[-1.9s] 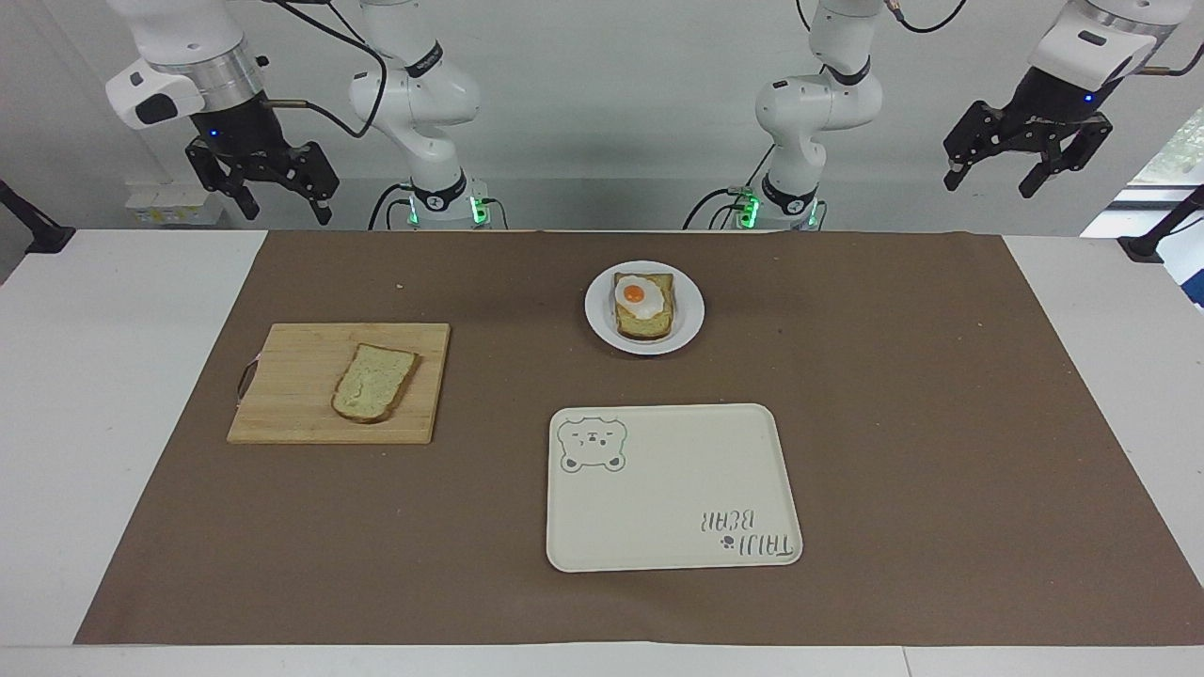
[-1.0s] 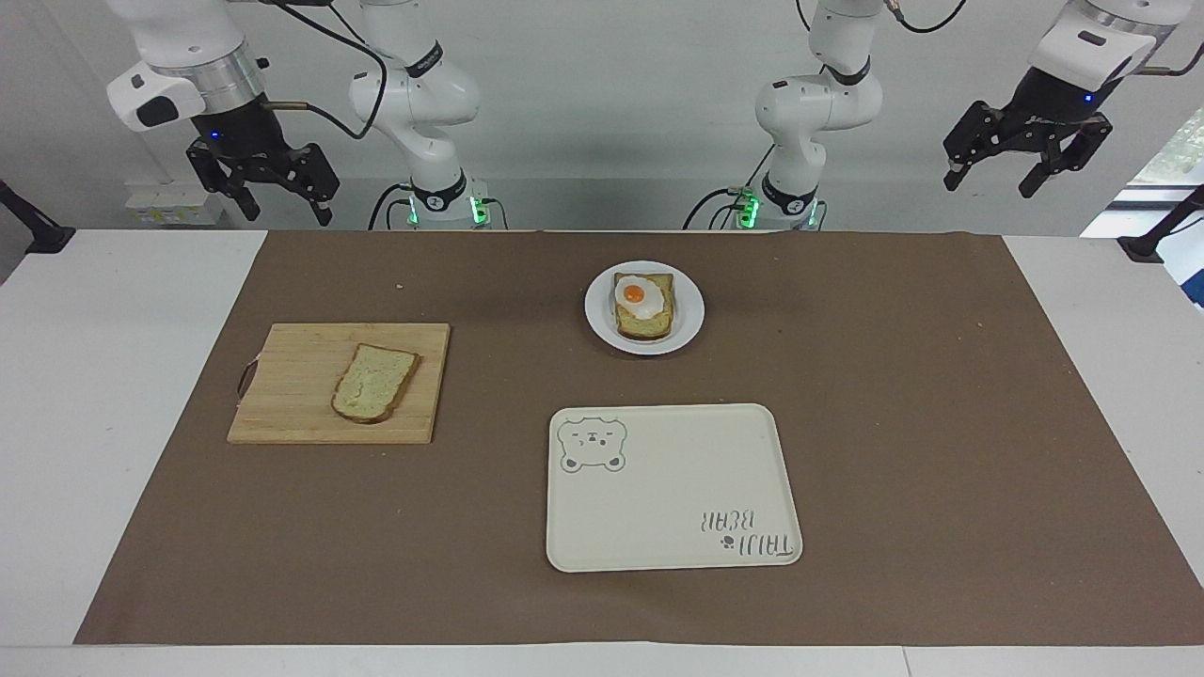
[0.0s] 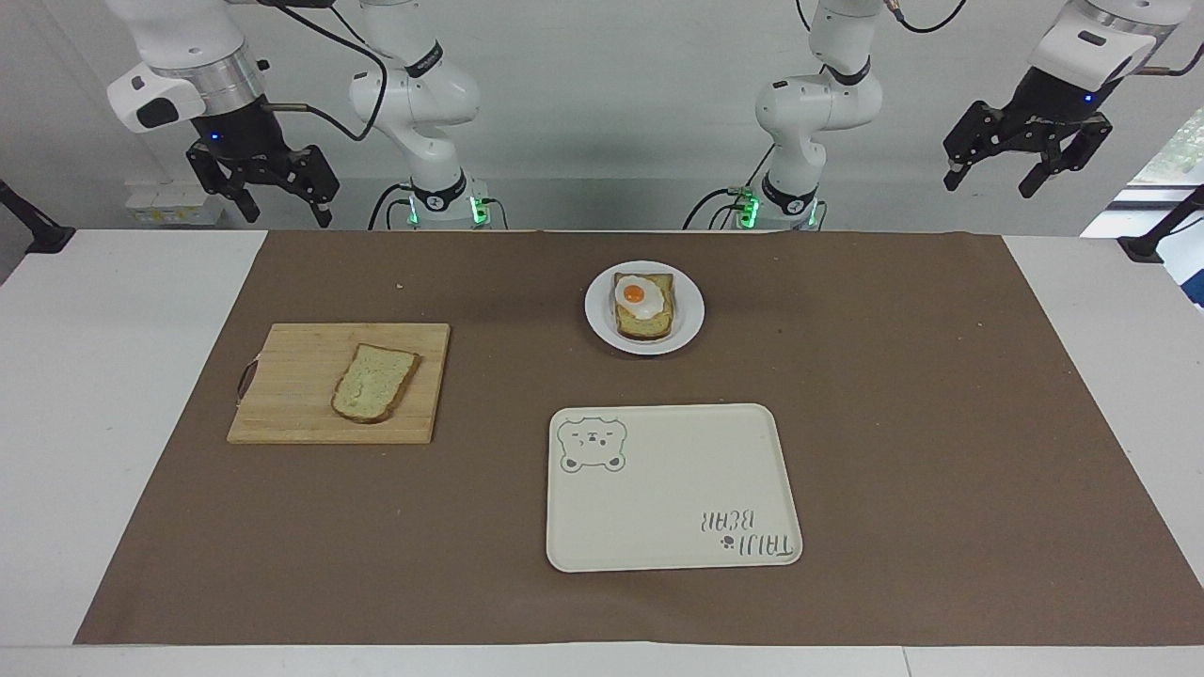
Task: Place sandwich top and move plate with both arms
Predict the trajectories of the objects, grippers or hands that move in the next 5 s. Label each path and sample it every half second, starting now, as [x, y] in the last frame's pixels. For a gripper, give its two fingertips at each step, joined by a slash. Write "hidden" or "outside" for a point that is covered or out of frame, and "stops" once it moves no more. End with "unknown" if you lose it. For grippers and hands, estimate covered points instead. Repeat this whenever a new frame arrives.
left gripper: [252, 222]/[324, 228] [252, 222]/[324, 228] [252, 222]/[324, 228] [252, 222]/[324, 228] [252, 222]/[324, 228] [252, 222]/[324, 228] [252, 222]/[324, 228] [253, 223]/[324, 228] [255, 227]/[326, 233] [259, 242]/[330, 247] [272, 271]/[340, 276]

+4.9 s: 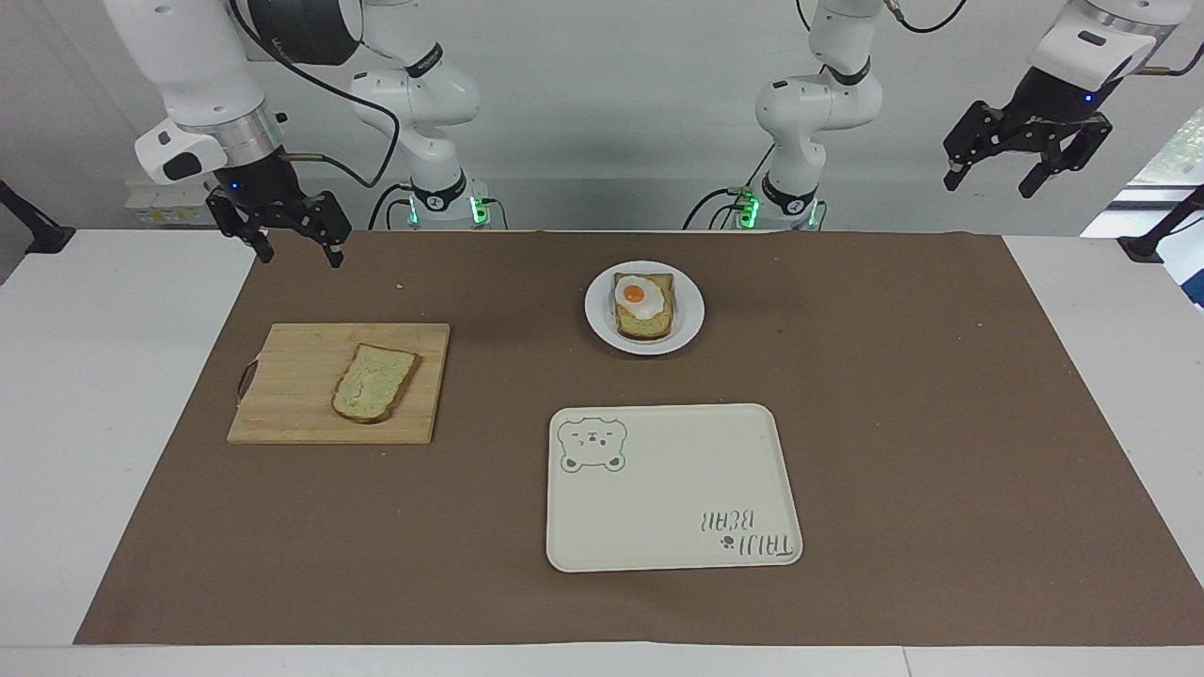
left gripper: [267, 261]/[337, 267] [283, 295]/[350, 300] [300, 332]/[364, 337] [314, 368]/[373, 373] [313, 385]/[367, 391] [318, 390]/[368, 395] [322, 391]/[372, 397] [337, 395]/[359, 399] [344, 395]/[350, 397] [344, 395]/[350, 397] [342, 385]/[348, 385]

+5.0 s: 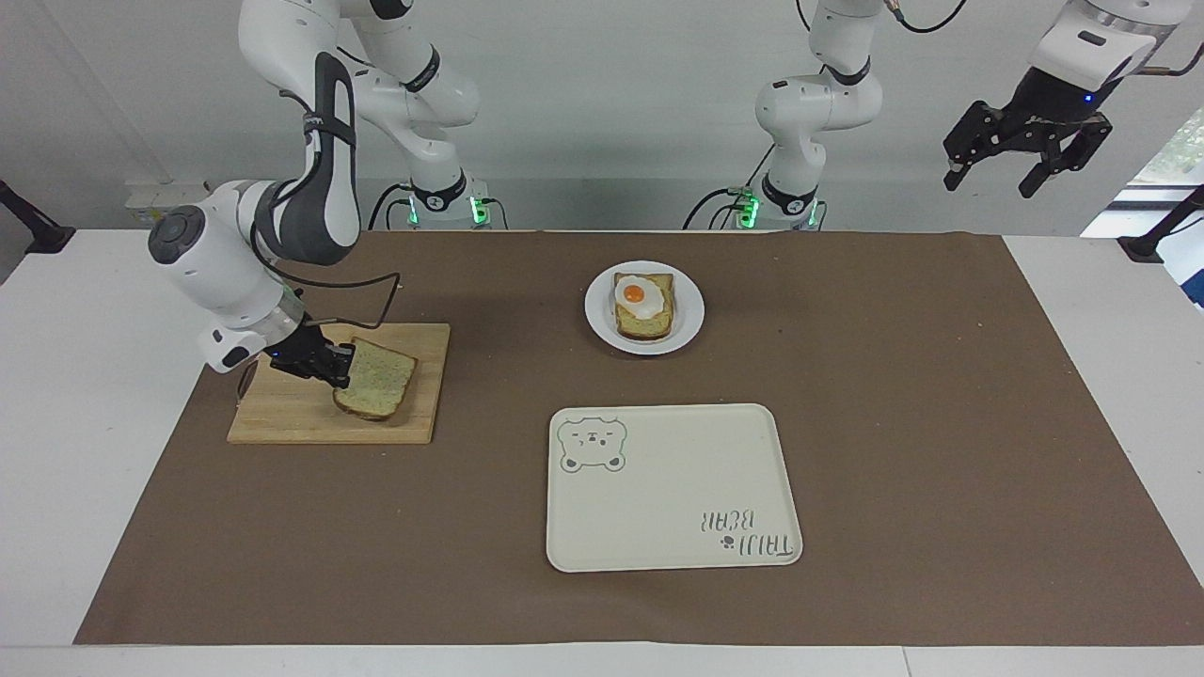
plain bread slice: [374, 378] [413, 354] [458, 332] [543, 311] [615, 294] [653, 293] [656, 298] stops
left gripper: [342, 385]/[348, 385] [384, 363]/[390, 359] [432, 342]/[437, 337] [520, 322]/[526, 315] [595, 301]/[602, 292] [635, 298]/[643, 289] [638, 305]/[648, 293] [614, 313]/[647, 302] [595, 314]/[647, 294] [543, 303]/[601, 284] [499, 296]/[564, 281]
right gripper: [950, 188]/[1025, 196] [950, 188]/[1025, 196] [950, 188]/[1025, 196] [950, 188]/[1025, 196] [950, 188]/[1025, 196] [950, 188]/[1025, 196] [950, 188]/[1025, 196] [950, 188]/[1025, 196] [950, 188]/[1025, 196] [937, 188]/[1012, 197] [872, 230]/[936, 249]

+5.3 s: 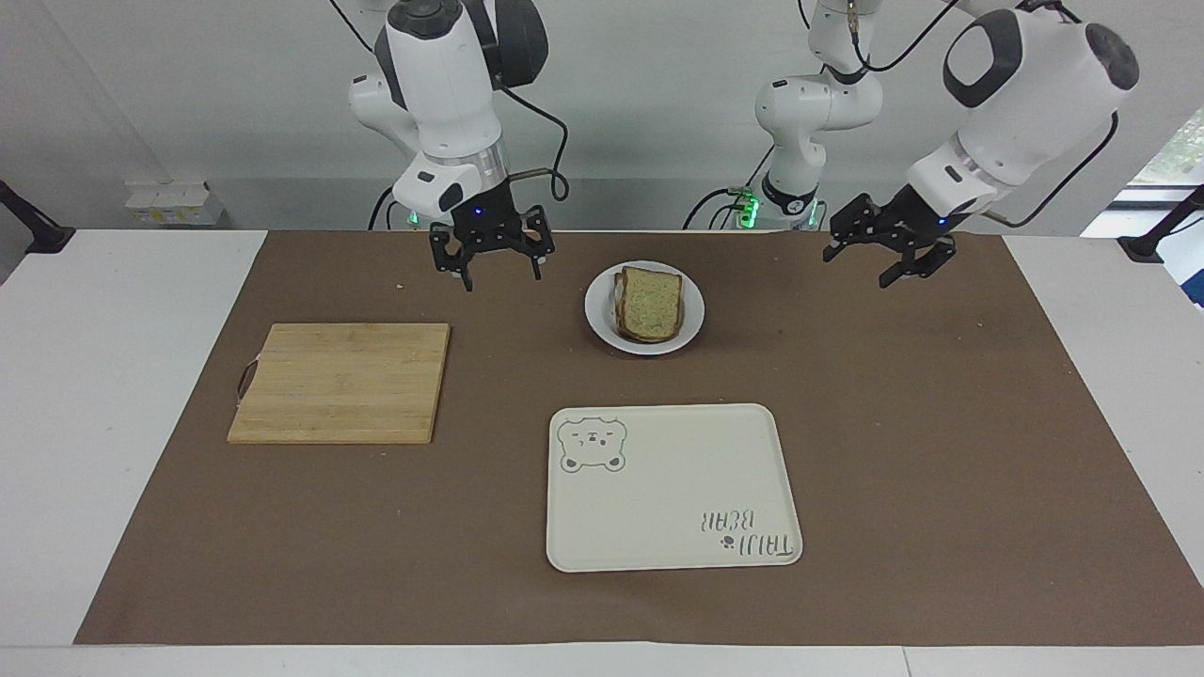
plain bread slice: [651, 305] [651, 305] [651, 305] [651, 305] [651, 305] [648, 301] [666, 321] [680, 377] [697, 442] [696, 488] [689, 486]
white round plate: [643, 308] [643, 308] [643, 308] [643, 308] [643, 308] [642, 305] [660, 325] [674, 382] [691, 450] [691, 495] [682, 493]
bread slice with fried egg: [643, 307] [643, 307] [643, 307] [643, 307] [643, 307] [642, 305] [659, 325] [671, 382] [687, 448] [687, 494] [679, 491]
left gripper: [468, 292]/[538, 278] [437, 255]/[510, 244] [388, 243]/[465, 238] [332, 226]/[406, 225] [288, 223]/[358, 227] [253, 217]/[318, 226] [233, 215]/[299, 222] [225, 222]/[298, 227] [229, 229]/[304, 232] [245, 219]/[320, 221] [246, 216]/[320, 220]
right gripper: [826, 259]/[882, 286] [757, 286]/[798, 318] [716, 301]/[747, 329] [703, 308]/[722, 325] [695, 312]/[701, 317] [693, 304]/[696, 308] [717, 321]/[721, 325] [733, 371]/[737, 375] [751, 428]/[755, 432] [751, 470]/[754, 475] [740, 468]/[747, 476]

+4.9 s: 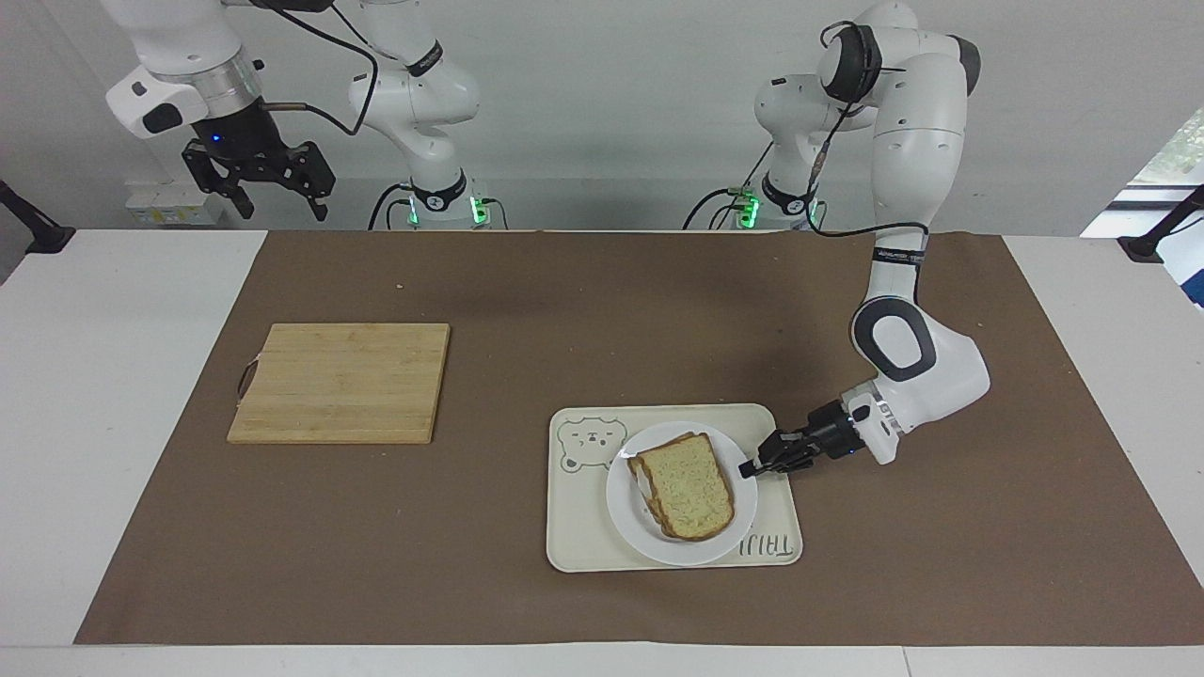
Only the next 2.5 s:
right gripper: [739, 468]/[743, 474] [749, 464]/[769, 479] [809, 435]/[859, 458] [925, 348]/[999, 372] [961, 247]/[1034, 263] [956, 207]/[1031, 218]

